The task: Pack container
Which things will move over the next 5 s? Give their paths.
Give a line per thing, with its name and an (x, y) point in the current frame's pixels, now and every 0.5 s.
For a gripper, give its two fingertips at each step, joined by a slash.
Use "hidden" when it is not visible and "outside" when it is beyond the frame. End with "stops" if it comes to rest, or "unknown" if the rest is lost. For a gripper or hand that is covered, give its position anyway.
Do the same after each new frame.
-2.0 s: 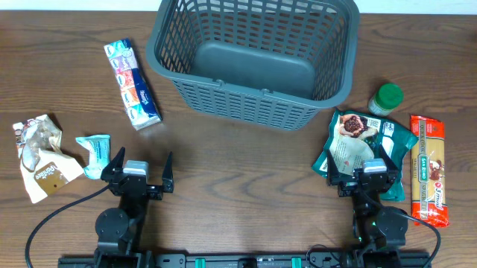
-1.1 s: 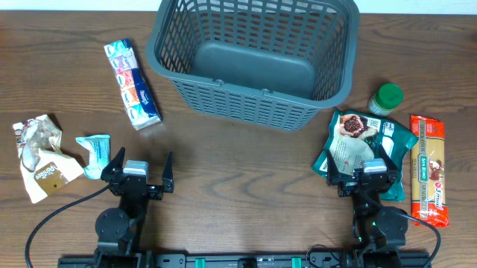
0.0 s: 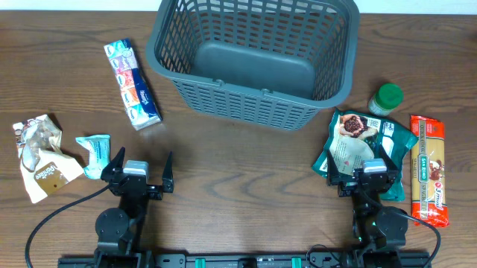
left gripper: (123, 147)/(171, 152) (123, 147)/(171, 152) (124, 149)/(171, 152) (136, 153)/(170, 149) (156, 153)/(170, 141) (167, 139)/(175, 133) (179, 113)/(185, 108) (188, 80)/(195, 73) (189, 68)/(197, 59) (188, 68)/(197, 60) (185, 74)/(194, 66)
right gripper: (328, 151)/(380, 146) (328, 151)/(380, 146) (328, 151)/(378, 146) (326, 151)/(364, 155) (323, 152)/(343, 162) (319, 150)/(333, 153) (321, 143)/(331, 140) (315, 132)/(323, 125) (306, 126)/(312, 115) (304, 122)/(310, 109) (305, 117)/(311, 104)

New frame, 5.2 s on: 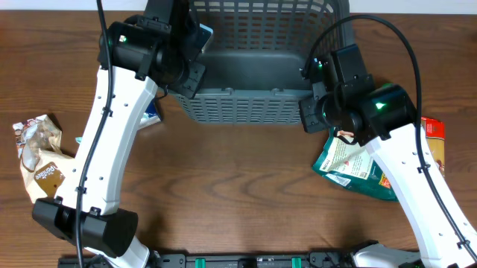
dark green food bag: (364, 155) (364, 155) (364, 155) (364, 155) (364, 155) (364, 155) (363, 149) (362, 143) (364, 147) (394, 124) (400, 55)
left gripper: (183, 77)/(192, 70) (186, 75)/(195, 68) (183, 86)/(192, 77) (134, 100)/(135, 79) (114, 100)/(111, 77) stops
right gripper: (306, 115)/(312, 101) (305, 118)/(311, 105) (291, 150)/(297, 131) (357, 144)/(368, 126) (402, 145)/(415, 125) (381, 151)/(394, 136) (373, 148)/(381, 137) (371, 143)/(373, 135) (375, 146)/(373, 139) (407, 124)/(408, 114) (413, 65)/(414, 52)

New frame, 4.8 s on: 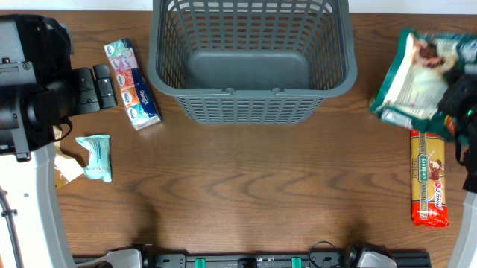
grey plastic basket: (252, 57) (252, 57) (252, 57) (252, 62) (252, 68) stops
dark green food bag: (429, 83) (356, 13) (247, 54) (247, 73) (248, 79) stops
right gripper: (443, 88)/(444, 76) (370, 30)/(370, 16) (252, 65)/(246, 54) (244, 83)/(241, 74) (233, 92)/(252, 100) (295, 39)/(292, 25) (406, 49)/(426, 42) (381, 76)/(416, 93) (376, 84)/(413, 104) (367, 90)/(405, 107) (363, 94)/(400, 109)

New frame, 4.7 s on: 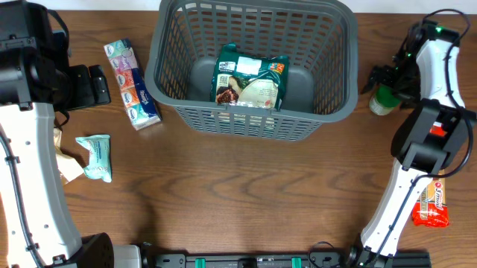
small jar with green lid: (386, 98) (386, 98) (385, 98) (383, 100) (400, 75) (368, 62) (322, 52) (303, 65) (299, 72) (300, 77) (300, 83)
right gripper: (362, 92)/(401, 109) (363, 95)/(399, 110) (366, 97)/(396, 108) (368, 99)/(394, 108) (383, 76)/(410, 84) (352, 63)/(376, 73) (308, 54)/(329, 67) (291, 67)/(309, 78) (287, 73)/(305, 84) (284, 77)/(307, 86) (278, 78)/(311, 82)

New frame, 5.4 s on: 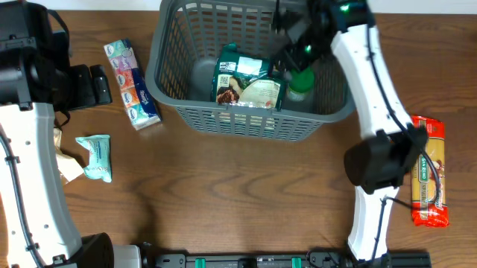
red and yellow spaghetti packet: (429, 170) (429, 170) (429, 170) (429, 170) (429, 170) (429, 170) (427, 168) (428, 130) (432, 74) (364, 38) (268, 52)
right gripper: (271, 69)/(309, 65) (326, 96)/(364, 99) (381, 123)/(420, 133) (414, 149)/(456, 165) (409, 153)/(451, 167) (404, 158)/(445, 169) (413, 160)/(438, 168) (420, 127)/(438, 132) (423, 77)/(442, 81) (360, 42)/(376, 38) (271, 60)/(280, 45)

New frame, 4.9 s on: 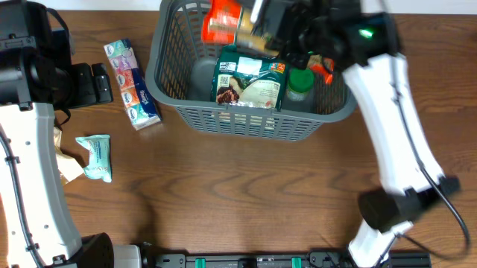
red and yellow spaghetti packet: (268, 43) (265, 78) (259, 86) (257, 89) stops
multicoloured tissue multipack: (133, 84) (133, 84) (133, 84) (133, 84) (133, 84) (133, 84) (132, 85) (123, 75) (126, 58) (202, 41) (262, 28)
left gripper: (110, 95)/(107, 72) (110, 95)/(107, 72) (110, 95)/(107, 72) (112, 82)/(107, 60) (116, 68)/(118, 48) (113, 82)/(139, 67) (116, 86)/(145, 77) (110, 78)/(136, 72) (112, 66)/(137, 59) (186, 55)/(194, 40) (246, 46)/(240, 25)
right gripper: (273, 52)/(282, 37) (266, 79)/(275, 66) (259, 48)/(277, 47) (358, 39)/(375, 35) (411, 53)/(426, 46) (389, 71)/(409, 68) (380, 79)/(402, 78) (379, 81)/(402, 80) (380, 82)/(402, 80) (384, 81)/(406, 80) (388, 81)/(410, 80)

